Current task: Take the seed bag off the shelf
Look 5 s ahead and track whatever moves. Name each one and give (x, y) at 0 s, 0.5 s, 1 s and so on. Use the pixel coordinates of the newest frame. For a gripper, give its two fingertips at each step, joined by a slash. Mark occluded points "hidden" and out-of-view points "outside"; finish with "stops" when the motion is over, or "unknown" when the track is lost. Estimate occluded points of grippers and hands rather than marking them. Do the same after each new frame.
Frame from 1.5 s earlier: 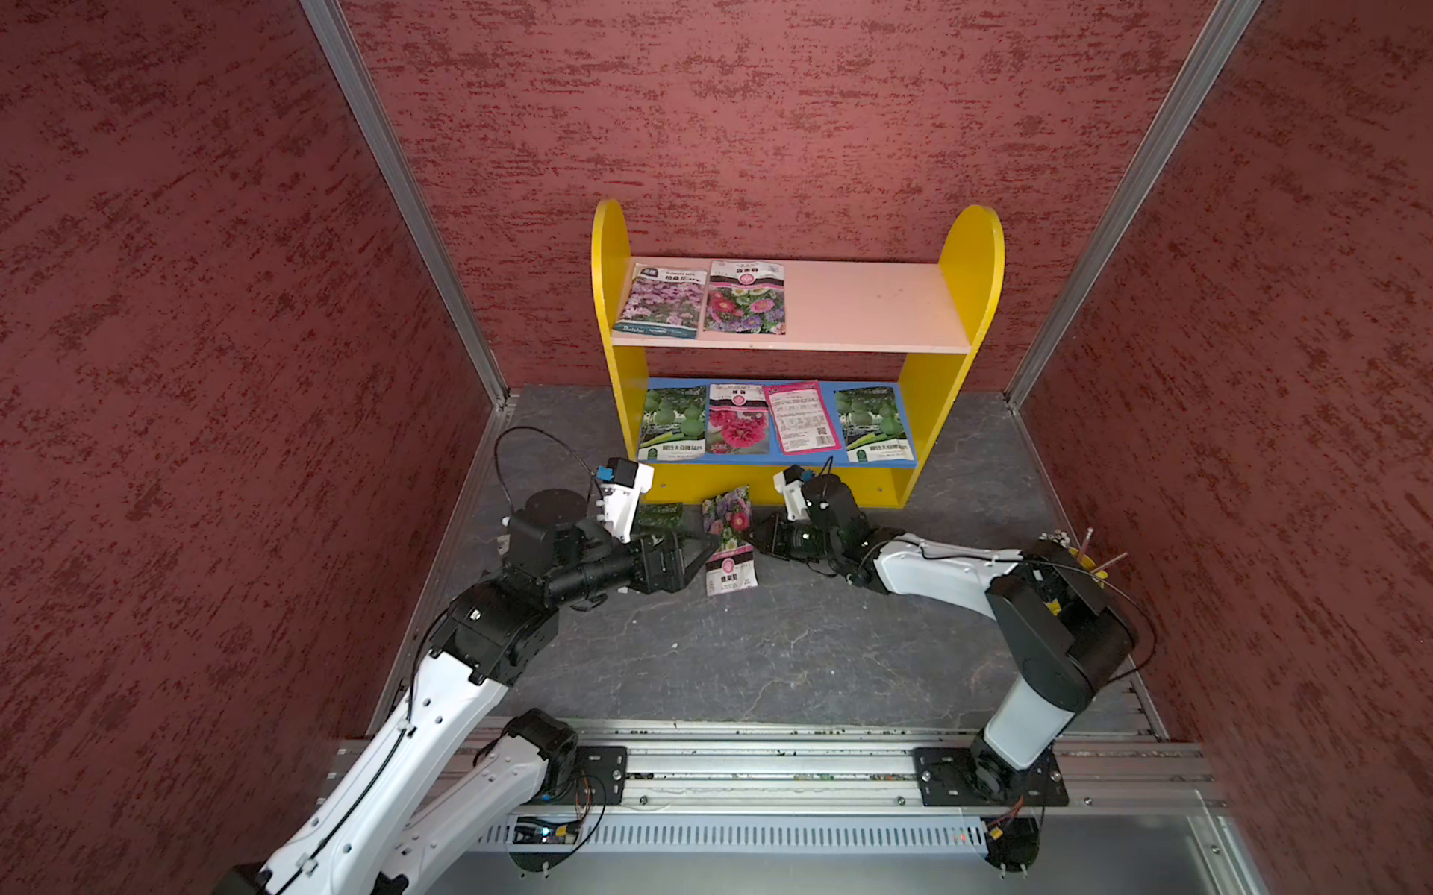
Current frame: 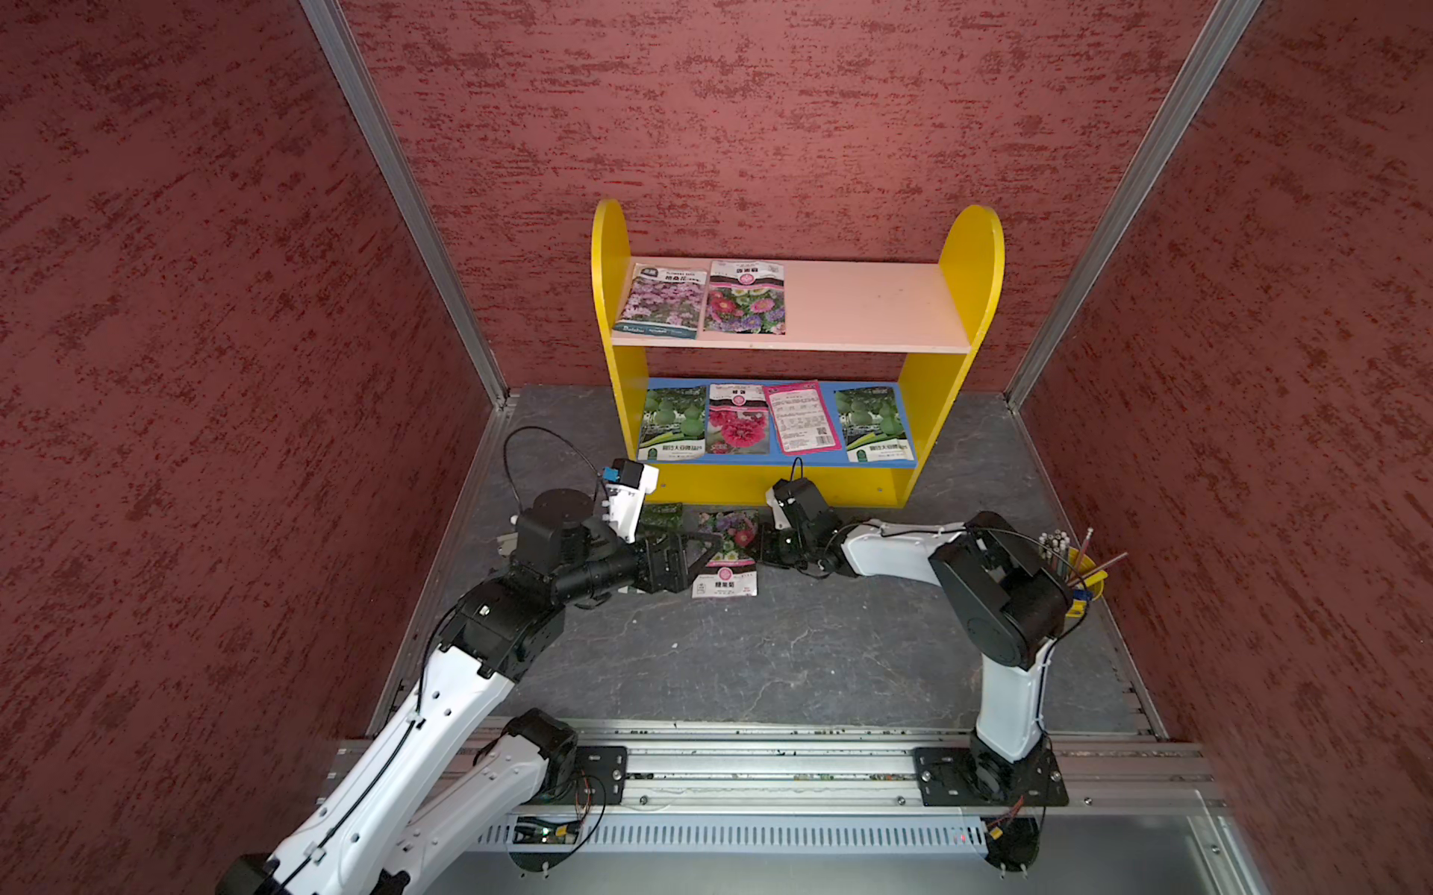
multicolored zinnia seed bag: (746, 298) (746, 298) (746, 298) (746, 298) (746, 298) (746, 298) (746, 298) (751, 301) (775, 310) (787, 316) (788, 318)
robot's left gripper: (679, 533)/(721, 543) (680, 533)/(722, 541) (682, 531)/(725, 538) (694, 482)/(738, 490) (738, 381)/(794, 392) (749, 307)/(813, 323) (726, 295)/(790, 314) (736, 309)/(797, 329) (762, 321)/(822, 340) (771, 328)/(831, 347) (770, 314)/(830, 328)
robot's right gripper: (746, 550)/(751, 551) (746, 542)/(759, 544) (761, 525)/(781, 525) (795, 517)/(826, 509) (781, 512)/(826, 492) (803, 517)/(846, 486) (815, 512)/(861, 478) stops

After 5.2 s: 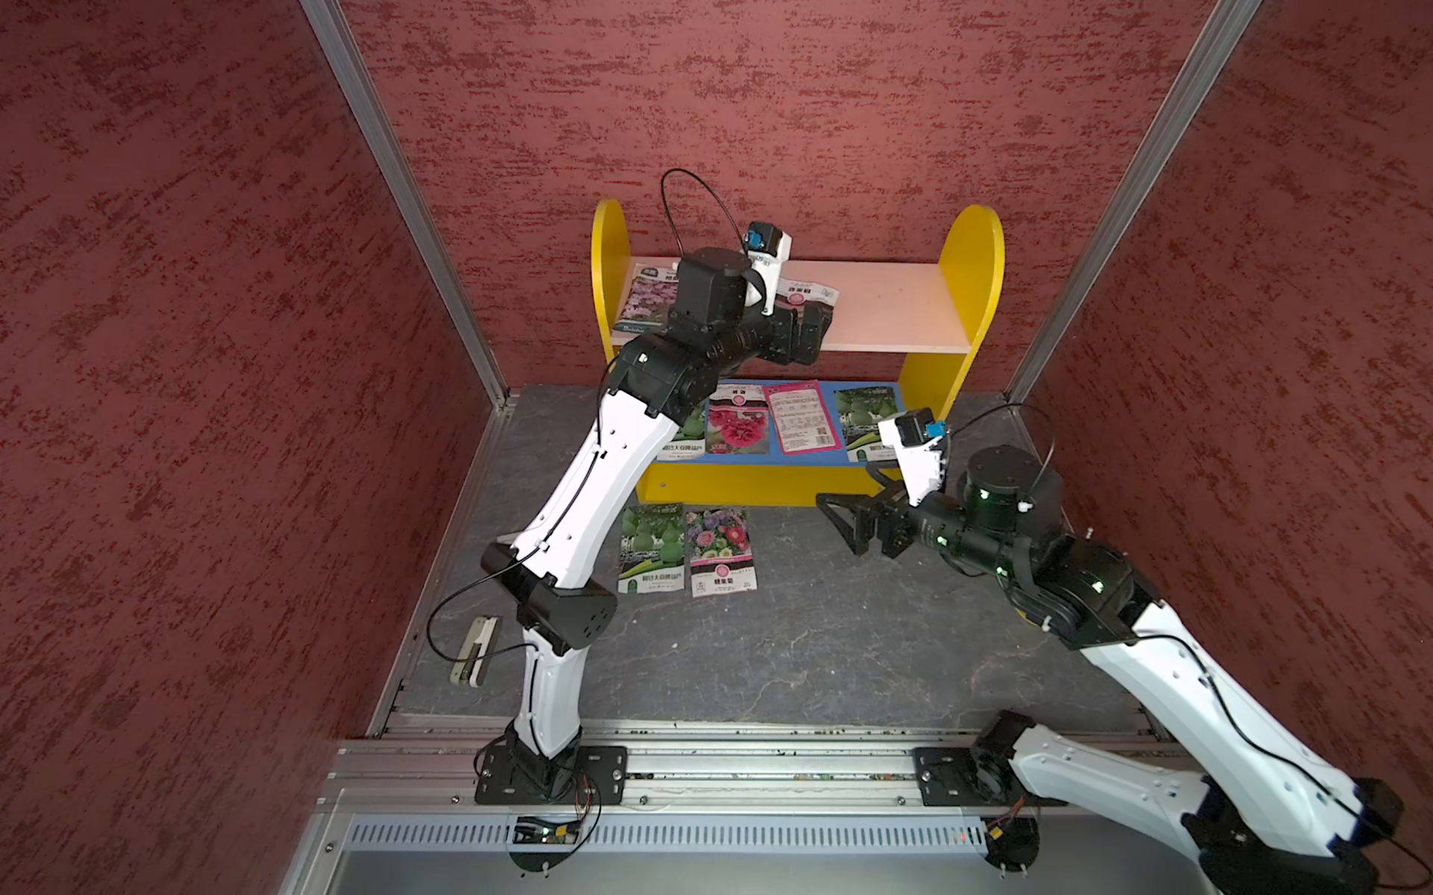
multicolored zinnia seed bag: (788, 318) (788, 318) (788, 318) (788, 318) (788, 318) (791, 319) (809, 330) (809, 386) (806, 415) (805, 423) (803, 460)
robot's left gripper: (768, 302)/(829, 316) (734, 339)/(796, 365) (718, 457)/(766, 482) (710, 464)/(754, 485) (712, 467)/(755, 486) (713, 464)/(756, 482) (721, 465)/(757, 472) (736, 443)/(757, 445) (769, 436)/(775, 436) (776, 436)/(777, 435) (773, 474)/(774, 474)
robot's right gripper: (817, 500)/(864, 469) (806, 437)/(848, 438) (821, 379)/(840, 396) (812, 351)/(822, 368) (797, 343)/(804, 358) (802, 340)/(803, 344) (829, 363)/(830, 364) (831, 445)/(831, 446) (836, 460)/(836, 460) (836, 461)/(836, 461) (841, 495)/(866, 486)

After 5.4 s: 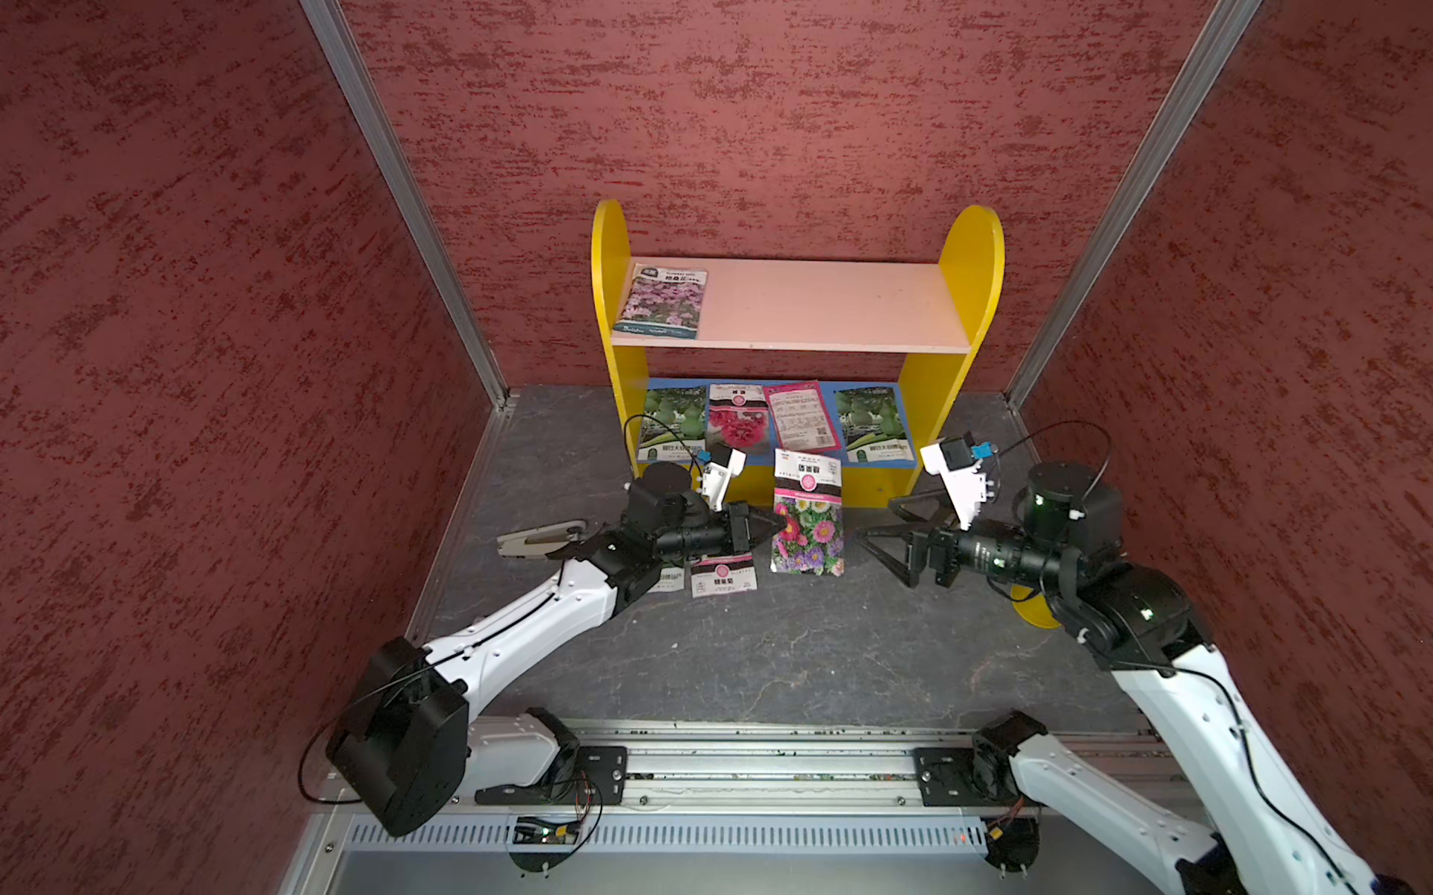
multicolored zinnia seed bag: (808, 512) (796, 548) (801, 548) stops
robot's left gripper: (784, 523)/(785, 523) (778, 557)/(779, 557) (785, 558)/(785, 557) (784, 558)/(787, 557) (769, 566)/(788, 557) (779, 546)/(799, 537) (803, 467)/(828, 469) (737, 367)/(788, 376) (698, 327)/(762, 338) (665, 283)/(734, 293) (646, 278)/(714, 285)
robot's right gripper: (856, 535)/(887, 506) (857, 557)/(888, 527) (855, 566)/(886, 538) (854, 565)/(885, 537) (853, 564)/(884, 537) (841, 557)/(867, 532) (827, 534)/(836, 509) stops

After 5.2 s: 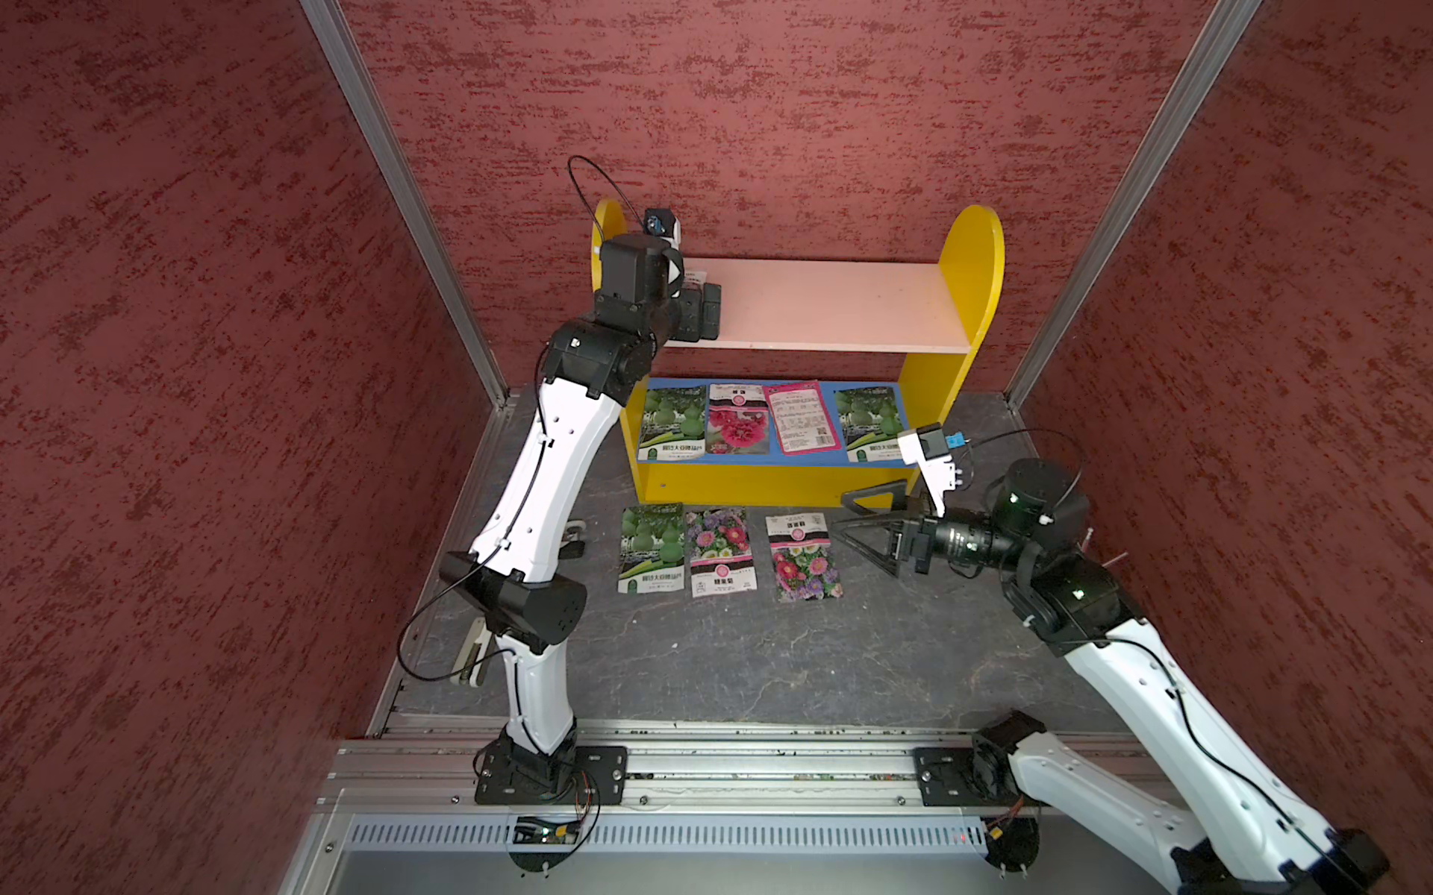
pink-flower seed bag with teal stripe: (663, 300) (663, 302) (674, 307) (692, 315) stops
robot's left gripper: (645, 287)/(711, 294) (644, 298)/(709, 306) (658, 303)/(722, 312) (679, 311)/(742, 319) (667, 284)/(731, 285) (658, 302)/(719, 308) (636, 438)/(691, 448) (646, 477)/(697, 488) (650, 481)/(700, 491) stops
robot's right gripper: (832, 527)/(841, 500) (830, 526)/(839, 501) (827, 524)/(838, 500) (824, 520)/(835, 498) (818, 457)/(826, 448) (782, 399)/(792, 413) (742, 363)/(752, 385) (729, 343)/(739, 368) (719, 327)/(728, 350) (705, 331)/(712, 349) (703, 339)/(705, 344)

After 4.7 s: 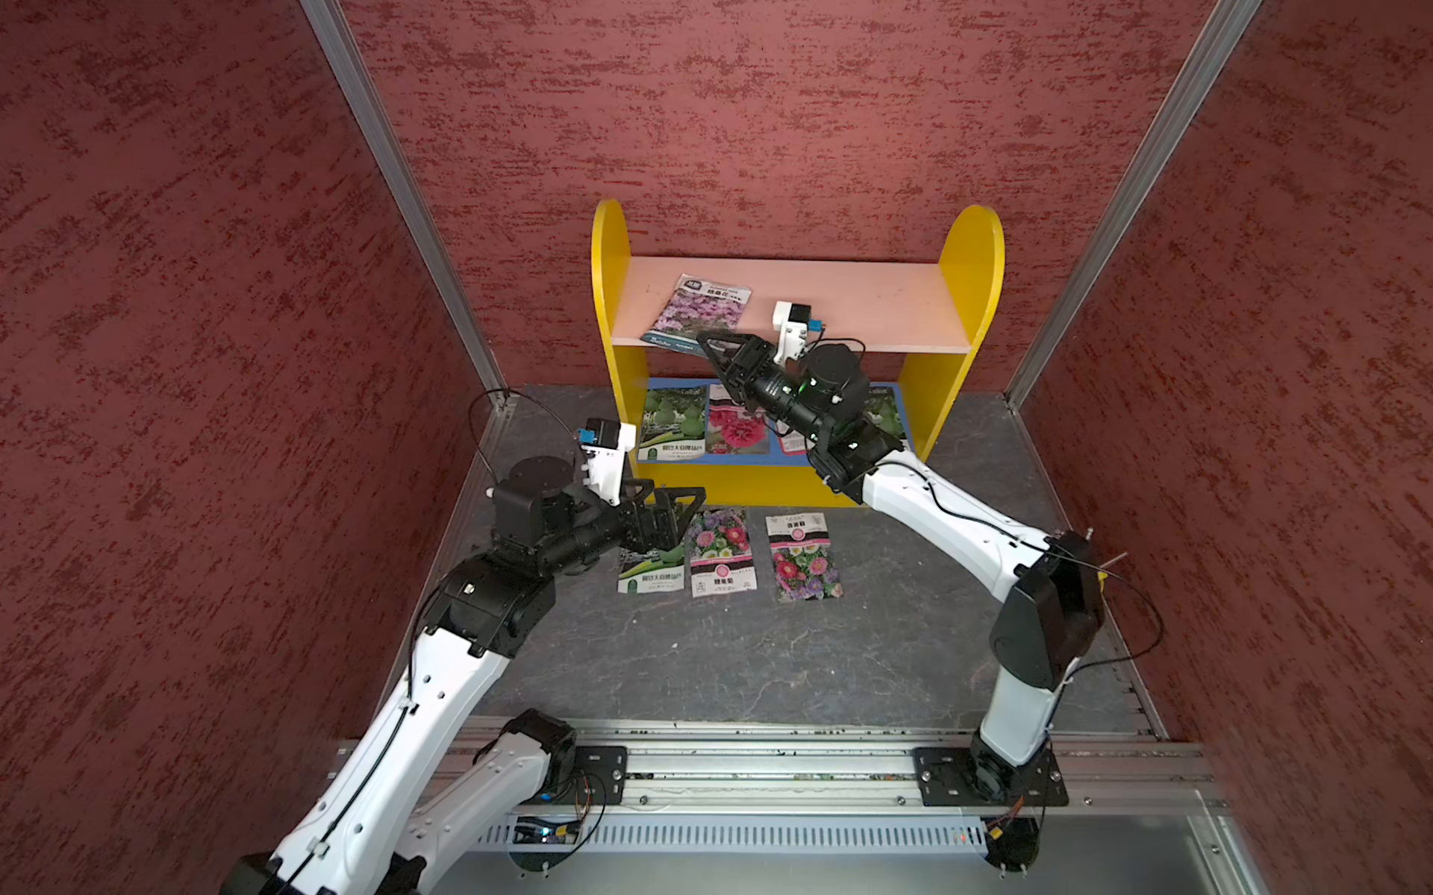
pink-flower seed bag with teal stripe: (696, 318) (696, 309) (748, 333) (751, 371) (754, 409) (764, 421) (788, 446) (829, 489) (871, 521) (888, 540) (883, 544)
robot's left gripper: (655, 484)/(704, 494) (656, 483)/(703, 491) (678, 475)/(712, 476) (715, 445)/(725, 447) (733, 444)/(736, 446) (742, 446)/(742, 446) (766, 474)/(767, 474) (810, 518)/(812, 517) (857, 537)/(859, 537) (882, 559)/(884, 558) (875, 562)/(878, 561)
robot's right gripper: (703, 333)/(708, 347) (705, 342)/(706, 343) (760, 378)/(761, 379) (770, 456)/(771, 455) (781, 461)/(782, 461) (787, 462)/(789, 460) (809, 512)/(836, 489) (861, 569)/(898, 535) (881, 575)/(926, 547) (884, 581)/(932, 555) (884, 584)/(932, 559)

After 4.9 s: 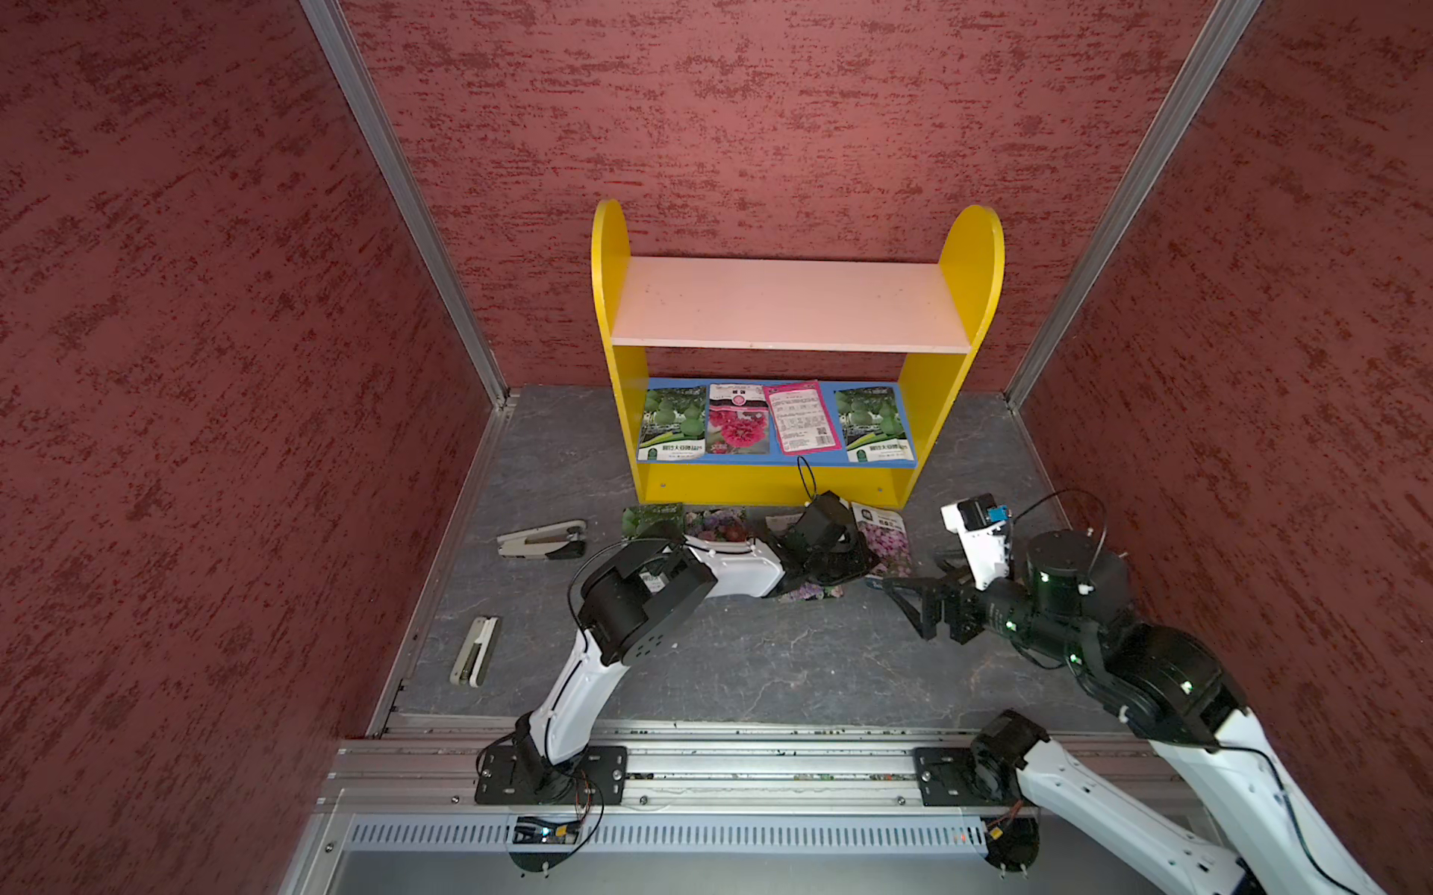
robot's left gripper: (875, 562)/(878, 561) (876, 556)/(886, 552) (856, 564)/(887, 553) (854, 550)/(890, 540) (800, 516)/(846, 517) (741, 515)/(790, 519) (723, 519)/(773, 529) (710, 523)/(761, 534) stops
robot's right gripper: (883, 584)/(931, 559) (884, 586)/(932, 562) (885, 585)/(933, 561) (872, 566)/(917, 547) (830, 509)/(881, 494) (810, 466)/(861, 455) (816, 432)/(866, 425) (828, 418)/(878, 412) (845, 417)/(895, 413) (846, 433)/(893, 429) (853, 445)/(899, 444)

